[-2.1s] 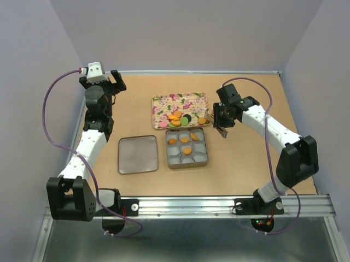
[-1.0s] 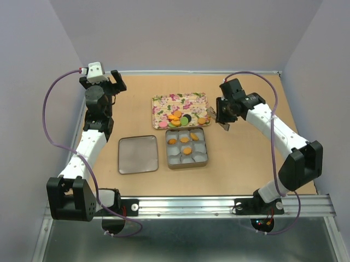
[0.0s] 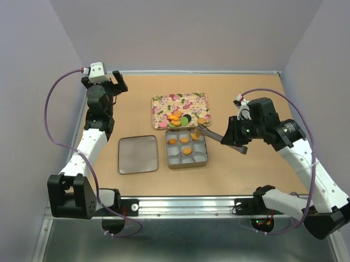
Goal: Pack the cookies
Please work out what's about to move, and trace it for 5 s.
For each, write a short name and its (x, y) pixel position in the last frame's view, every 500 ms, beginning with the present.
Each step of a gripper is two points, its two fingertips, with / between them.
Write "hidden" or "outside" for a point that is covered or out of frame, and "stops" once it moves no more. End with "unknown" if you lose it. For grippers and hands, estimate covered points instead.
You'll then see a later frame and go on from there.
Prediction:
metal tongs: (220, 139) (221, 151) (220, 149) (218, 147) (213, 135) (206, 119) (199, 118) (198, 119) (197, 122) (197, 113) (197, 110)
orange flower-shaped cookie: (197, 133) (199, 147) stops
round green cookie: (184, 121) (184, 121) (184, 121) (184, 121) (184, 121) (184, 121) (184, 121) (184, 121) (183, 121) (182, 113) (178, 108)
robot's left gripper: (101, 78)/(121, 75) (103, 79)/(122, 75) (104, 79)/(123, 75) (104, 79)/(123, 75) (104, 79)/(124, 75) (97, 70)/(117, 64) (97, 72)/(117, 67) stops
robot's right gripper: (221, 142)/(224, 141) (221, 155)/(225, 155) (220, 152)/(223, 151) (218, 151)/(225, 150) (212, 132)/(219, 131) (205, 120)/(212, 120) (199, 120)/(206, 120) (196, 122)/(202, 122) (197, 127)/(201, 126) (197, 119)/(201, 119) (197, 111)/(200, 110)

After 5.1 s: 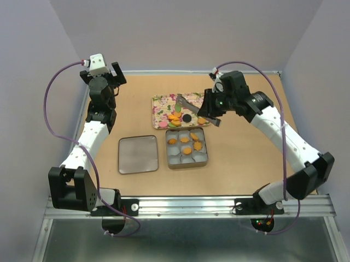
metal tongs: (197, 110) (194, 128) (191, 145) (190, 148) (190, 145) (190, 144) (189, 137) (188, 129) (185, 126) (183, 124) (180, 123)
round green cookie: (178, 108) (174, 127) (171, 146) (171, 148) (171, 144) (171, 144) (172, 146) (174, 148) stops
robot's right gripper: (197, 114)/(201, 114) (199, 143)/(202, 143) (191, 154)/(194, 154) (191, 152)/(194, 151) (191, 148)/(194, 147) (190, 148)/(193, 147) (191, 152)/(196, 151) (189, 134)/(194, 133) (188, 129)/(194, 128) (184, 125)/(190, 123) (181, 125)/(187, 122)

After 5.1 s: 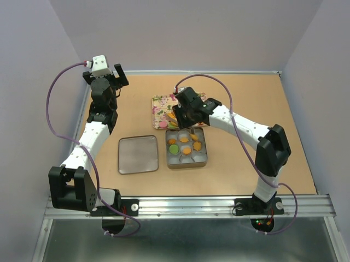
metal tongs: (180, 122) (180, 122) (180, 122) (181, 120) (191, 126) (205, 153) (207, 163) (206, 162) (203, 156) (199, 143) (193, 132)
orange fish-shaped cookie: (173, 117) (173, 117) (173, 116) (174, 113) (180, 118) (187, 146) (189, 156) (188, 157) (187, 159) stops
robot's right gripper: (180, 125)/(186, 122) (180, 131)/(187, 128) (180, 128)/(186, 126) (179, 118)/(184, 116) (195, 127)/(200, 125) (206, 158)/(210, 157) (208, 168)/(213, 166) (206, 166)/(211, 165) (204, 163)/(210, 161) (198, 146)/(205, 144) (191, 126)/(199, 123)

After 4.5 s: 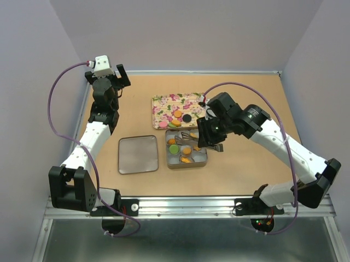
metal tongs: (199, 143) (193, 132) (187, 121) (183, 114) (183, 115) (184, 118) (185, 121) (185, 122) (185, 121) stops
robot's right gripper: (198, 146)/(205, 144) (191, 126)/(199, 123) (186, 115)/(194, 113) (184, 117)/(192, 113) (183, 118)/(192, 114) (183, 120)/(190, 117) (184, 125)/(192, 122) (183, 125)/(190, 123) (184, 124)/(192, 121) (184, 126)/(191, 124) (184, 125)/(190, 124)

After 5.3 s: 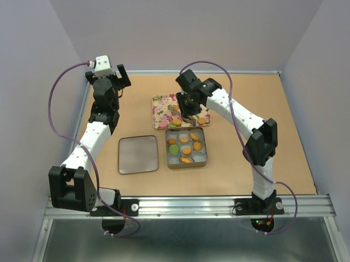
metal tongs: (183, 114) (194, 128) (197, 157) (194, 162) (193, 160) (191, 158) (189, 152) (183, 129) (191, 115) (193, 118) (194, 120)
round orange cookie: (176, 108) (178, 121) (176, 155) (174, 158) (174, 159) stops
robot's right gripper: (184, 116)/(190, 115) (195, 130)/(201, 129) (197, 159)/(202, 159) (194, 166)/(199, 165) (194, 162)/(200, 161) (191, 161)/(198, 160) (191, 156)/(200, 154) (181, 133)/(190, 130) (191, 112)/(201, 111) (194, 117)/(204, 115) (194, 121)/(203, 119)

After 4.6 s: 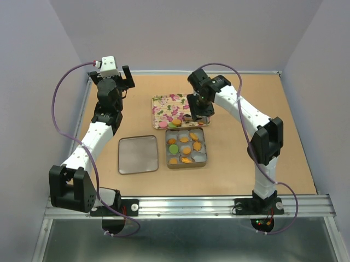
metal tongs: (194, 118) (194, 120) (194, 117) (195, 107) (204, 126) (215, 156) (214, 156) (216, 144) (221, 138) (226, 137) (227, 136)
round black cookie: (187, 118) (187, 118) (187, 114) (186, 106) (191, 124) (197, 156) (197, 158) stops
robot's right gripper: (195, 120)/(204, 118) (194, 121)/(202, 119) (195, 123)/(202, 121) (194, 106)/(200, 105) (215, 133)/(221, 132) (216, 158)/(221, 158) (214, 159)/(223, 158) (216, 146)/(225, 146) (225, 122)/(235, 124) (223, 138)/(234, 141) (219, 138)/(236, 142)

